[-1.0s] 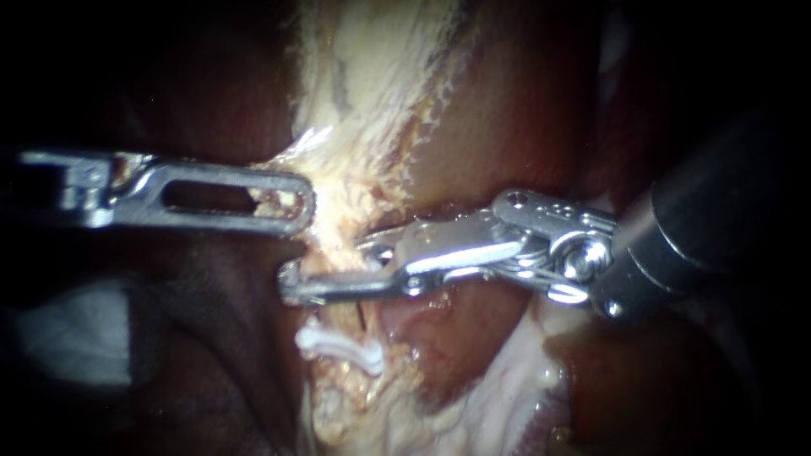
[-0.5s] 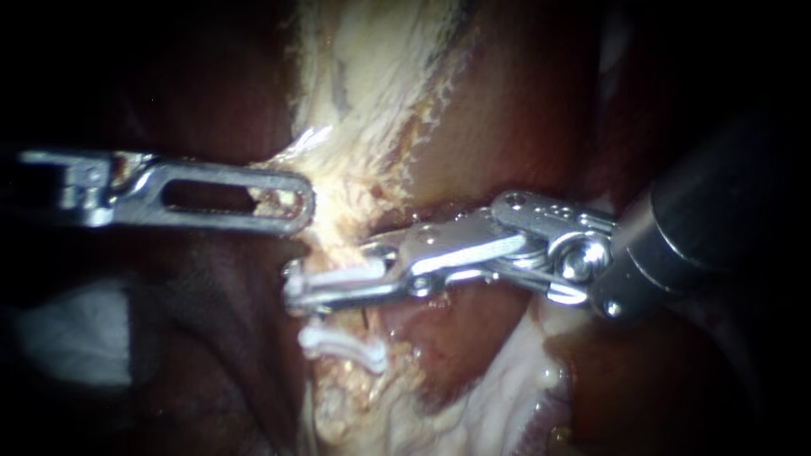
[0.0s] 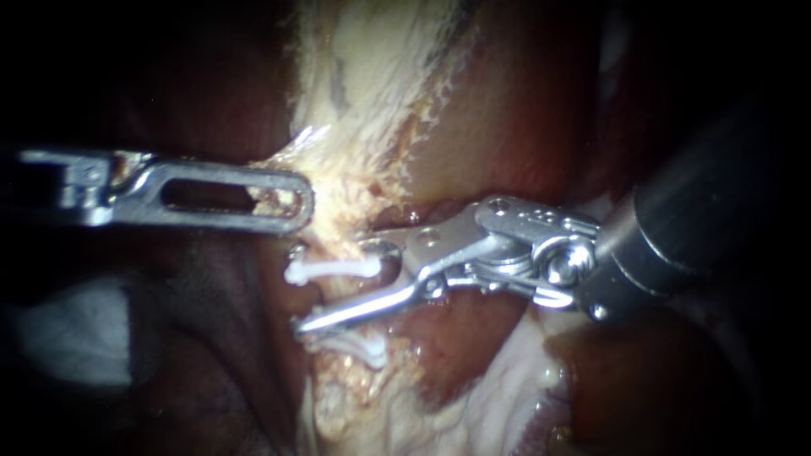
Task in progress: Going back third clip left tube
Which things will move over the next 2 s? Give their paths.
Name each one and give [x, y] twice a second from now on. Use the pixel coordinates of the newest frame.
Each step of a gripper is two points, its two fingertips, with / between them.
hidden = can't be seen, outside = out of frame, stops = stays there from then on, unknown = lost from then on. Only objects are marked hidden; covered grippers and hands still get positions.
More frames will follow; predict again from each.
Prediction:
left gripper: [312, 205]/[305, 196] [312, 209]/[305, 200] [310, 206]/[303, 197] [309, 205]/[303, 196] [330, 211]/[324, 201]
right gripper: [293, 252]/[295, 327] [296, 245]/[299, 326] [354, 256]/[365, 339] [469, 227]/[482, 321] [516, 234]/[532, 336]

